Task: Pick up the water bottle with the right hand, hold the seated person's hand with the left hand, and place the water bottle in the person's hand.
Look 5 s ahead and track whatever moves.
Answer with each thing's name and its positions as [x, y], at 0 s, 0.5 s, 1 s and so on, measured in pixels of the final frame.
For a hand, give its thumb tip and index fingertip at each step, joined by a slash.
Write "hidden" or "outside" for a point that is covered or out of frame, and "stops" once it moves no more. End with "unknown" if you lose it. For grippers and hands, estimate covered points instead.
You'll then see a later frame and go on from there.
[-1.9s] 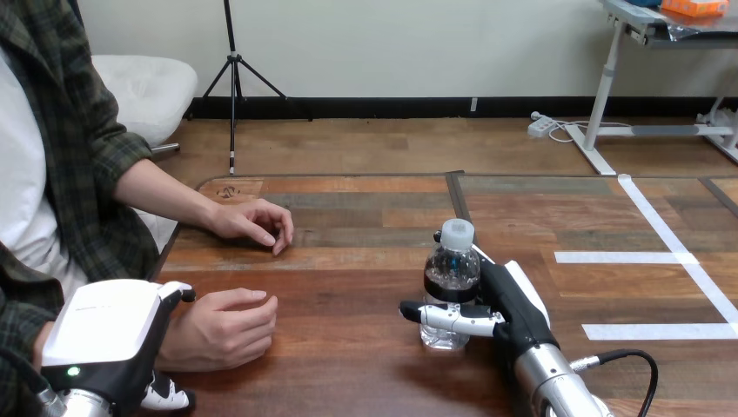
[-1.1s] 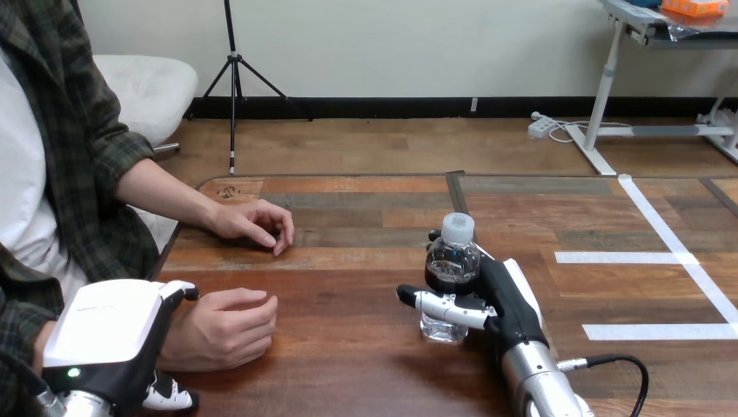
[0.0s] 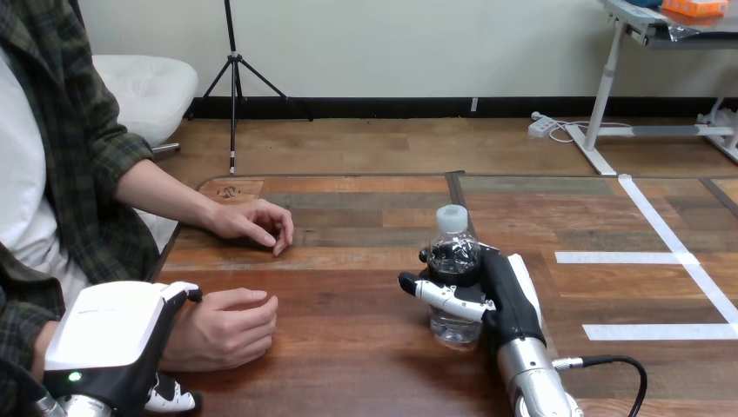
clear water bottle: [454, 279] [457, 279] [460, 276] [463, 273] [467, 267] [469, 258] [472, 247] [474, 230] [475, 217] stops
left robot hand: [199, 401]/[197, 296] [202, 397]/[200, 293] [204, 394]/[202, 292] [204, 394]/[202, 291] [204, 391]/[201, 289] [204, 388]/[201, 287] [204, 387]/[202, 286] [202, 384]/[197, 289] [195, 380]/[187, 293] [176, 376]/[164, 294] [176, 379]/[165, 301]
right robot hand: [401, 279]/[421, 255] [404, 278]/[425, 257] [407, 274]/[428, 256] [409, 269]/[432, 253] [413, 263]/[435, 247] [416, 253]/[438, 237] [417, 241]/[439, 225] [417, 225]/[441, 208] [416, 212]/[441, 196] stops

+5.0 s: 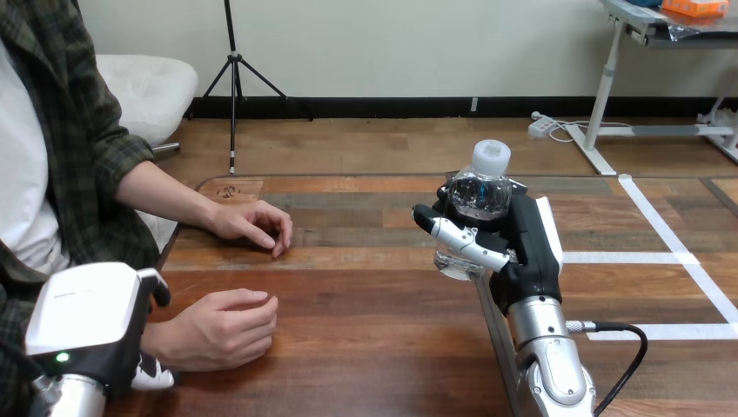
clear water bottle: [475, 215] [476, 214] [477, 214] [477, 214] [478, 214] [482, 213] [486, 214] [487, 217] [488, 218] stops
right robot hand: [416, 210]/[439, 194] [417, 210]/[441, 194] [418, 209]/[441, 193] [419, 208]/[442, 192] [419, 208]/[442, 192] [423, 207]/[446, 192] [428, 207]/[450, 192] [429, 210]/[451, 194] stops
human hand (person's right) on the left: [268, 296]/[277, 299] [265, 296]/[274, 299] [267, 296]/[276, 299] [271, 296]/[280, 299] [276, 297]/[284, 300] [279, 299]/[286, 302] stops

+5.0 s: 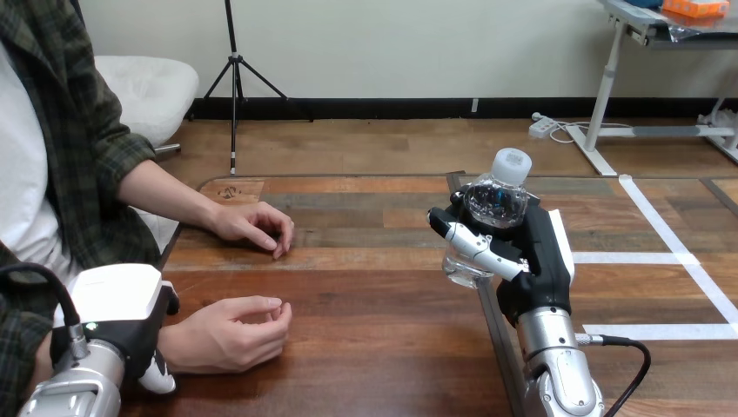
left robot hand: [174, 386]/[174, 310] [175, 391]/[178, 316] [176, 395]/[183, 321] [178, 393]/[183, 322] [182, 384]/[182, 317] [187, 377]/[185, 315] [192, 374]/[190, 314] [199, 372]/[197, 314] [222, 371]/[212, 312] [251, 365]/[229, 304] [268, 339]/[241, 281]
human hand (person's right) on the left: [281, 302]/[288, 304] [281, 302]/[288, 304] [280, 303]/[287, 304] [280, 302]/[286, 303] [284, 300]/[289, 302] [291, 300]/[297, 301] [296, 297]/[303, 297] [297, 292]/[304, 290] [303, 289]/[310, 286] [313, 278]/[321, 274] [316, 246]/[329, 242]

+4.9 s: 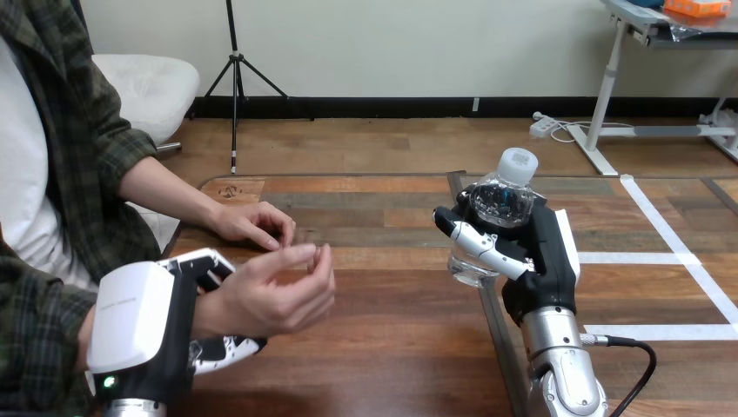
clear water bottle: [495, 221] [496, 221] [495, 221] [495, 221] [495, 221] [493, 218] [491, 205] [487, 195] [483, 188] stops
left robot hand: [266, 341]/[239, 283] [277, 329]/[248, 272] [280, 332]/[251, 274] [284, 334]/[255, 275] [291, 334]/[263, 275] [304, 337]/[279, 276] [325, 338]/[301, 276] [342, 340]/[318, 278] [357, 343]/[333, 280] [366, 344]/[343, 281] [367, 344]/[344, 281]
right robot hand: [437, 213]/[459, 198] [438, 213]/[461, 197] [437, 214]/[460, 198] [436, 214]/[459, 198] [436, 214]/[459, 198] [435, 212]/[457, 195] [433, 200]/[454, 182] [428, 192]/[449, 175] [422, 186]/[445, 168] [418, 184]/[441, 166] [415, 187]/[438, 169]
human hand (person's right) on the left: [315, 249]/[327, 245] [321, 236]/[333, 230] [328, 242]/[337, 235] [335, 246]/[343, 238] [345, 247]/[352, 239] [361, 250]/[371, 245] [383, 252]/[399, 250] [399, 253]/[420, 255] [414, 254]/[440, 261] [423, 254]/[453, 264] [424, 253]/[455, 263]

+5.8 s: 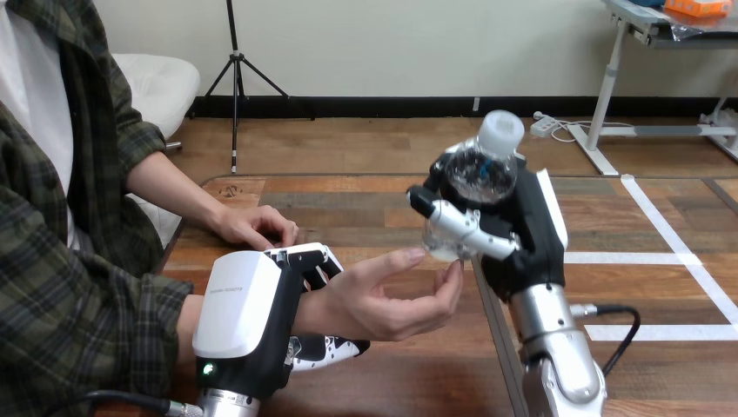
clear water bottle: [474, 190] [476, 203] [479, 215] [479, 222] [478, 227] [477, 231] [476, 233] [473, 235] [470, 236] [467, 238] [464, 241]
right robot hand: [412, 194]/[434, 174] [415, 206]/[435, 185] [417, 218]/[436, 197] [419, 226]/[436, 204] [419, 230]/[435, 208] [418, 232]/[435, 211] [417, 234]/[433, 214] [414, 237]/[429, 217] [412, 240]/[425, 219] [410, 243]/[421, 223] [406, 248]/[415, 228]
human hand (person's right) on the left: [426, 251]/[459, 263] [421, 247]/[464, 267] [417, 242]/[469, 272] [415, 238]/[475, 279] [414, 234]/[481, 287] [414, 234]/[483, 291] [414, 235]/[482, 293] [415, 236]/[482, 296] [416, 238]/[481, 298] [412, 238]/[479, 302] [401, 236]/[476, 308]

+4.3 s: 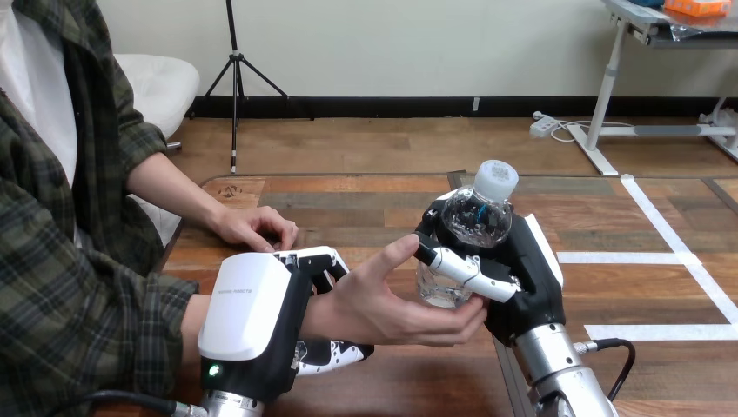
clear water bottle: [468, 237] [466, 240] [461, 243] [452, 249] [449, 250] [449, 250] [449, 250] [449, 250] [446, 251] [439, 265] [434, 268]
right robot hand: [411, 242]/[423, 221] [408, 245]/[419, 226] [402, 252]/[409, 232] [389, 271]/[401, 237] [385, 276]/[392, 249] [384, 278]/[387, 257] [384, 278]/[387, 257] [384, 277]/[387, 256] [380, 280]/[386, 251] [379, 308]/[374, 220] [379, 312]/[381, 179]
human hand (person's right) on the left: [416, 238]/[481, 299] [406, 236]/[477, 305] [394, 235]/[474, 311] [400, 236]/[469, 321] [405, 244]/[468, 325] [407, 250]/[467, 326] [407, 250]/[467, 326] [407, 250]/[467, 326] [405, 249]/[465, 327] [401, 260]/[460, 326] [397, 264]/[454, 325]

